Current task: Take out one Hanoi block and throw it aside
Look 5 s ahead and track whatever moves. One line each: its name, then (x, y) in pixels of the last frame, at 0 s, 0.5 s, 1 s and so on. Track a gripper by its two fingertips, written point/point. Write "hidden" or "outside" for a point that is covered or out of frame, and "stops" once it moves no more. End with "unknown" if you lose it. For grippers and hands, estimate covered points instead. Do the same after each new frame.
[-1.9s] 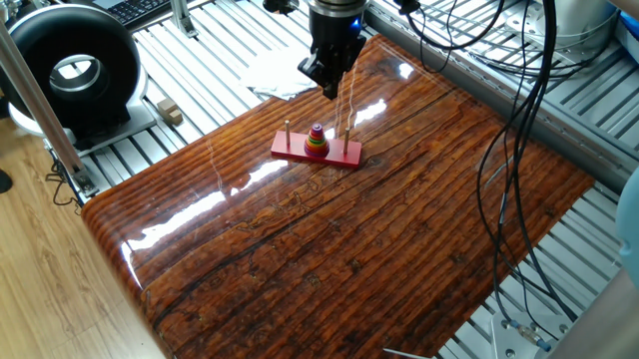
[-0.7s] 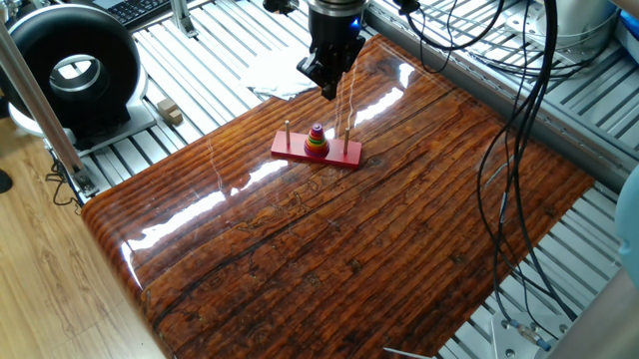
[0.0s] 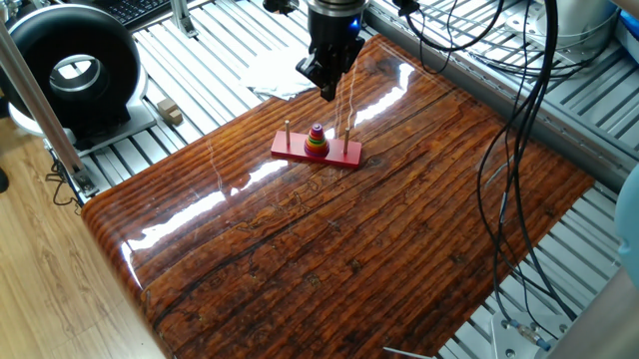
gripper: (327, 97)/(327, 97) (326, 96)/(326, 96) (324, 96)/(325, 96) (329, 94)/(330, 94) (330, 97)/(331, 96) (328, 97)/(329, 96) (332, 96)/(332, 96) (342, 96)/(342, 96) (336, 100)/(337, 100) (322, 90)/(322, 90) (311, 73)/(311, 73)

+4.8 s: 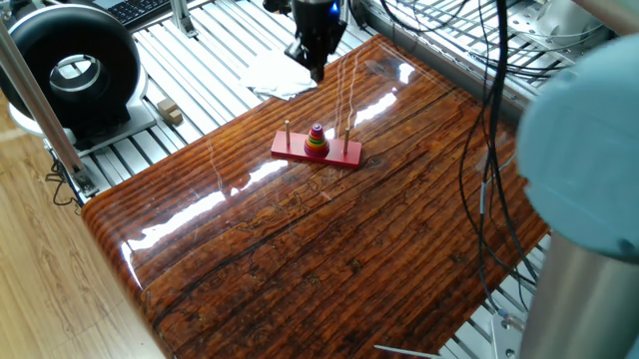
gripper: (317, 80)/(317, 79) (306, 81)/(306, 81) (312, 108)/(321, 101) (307, 110)/(318, 101) (303, 117)/(313, 109) (308, 123)/(317, 114) (310, 127)/(319, 118) (313, 130)/(322, 121) stops

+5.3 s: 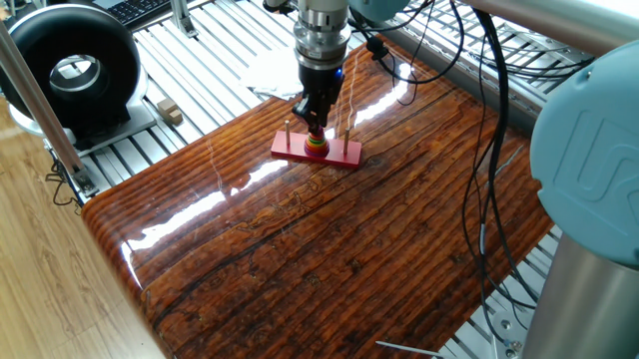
small purple Hanoi disc: (316, 129) (316, 127) (316, 125) (315, 126) (305, 136) (295, 147) (289, 154) (290, 158) (294, 159) (295, 160) (295, 183)
gripper: (312, 133)/(321, 125) (311, 132)/(319, 124) (312, 130)/(318, 124) (313, 125)/(319, 119) (307, 126)/(313, 121) (291, 145)/(298, 141) (284, 156)/(291, 151) (285, 160)/(292, 155) (290, 162)/(297, 156) (290, 163)/(298, 157) (287, 167)/(302, 156)

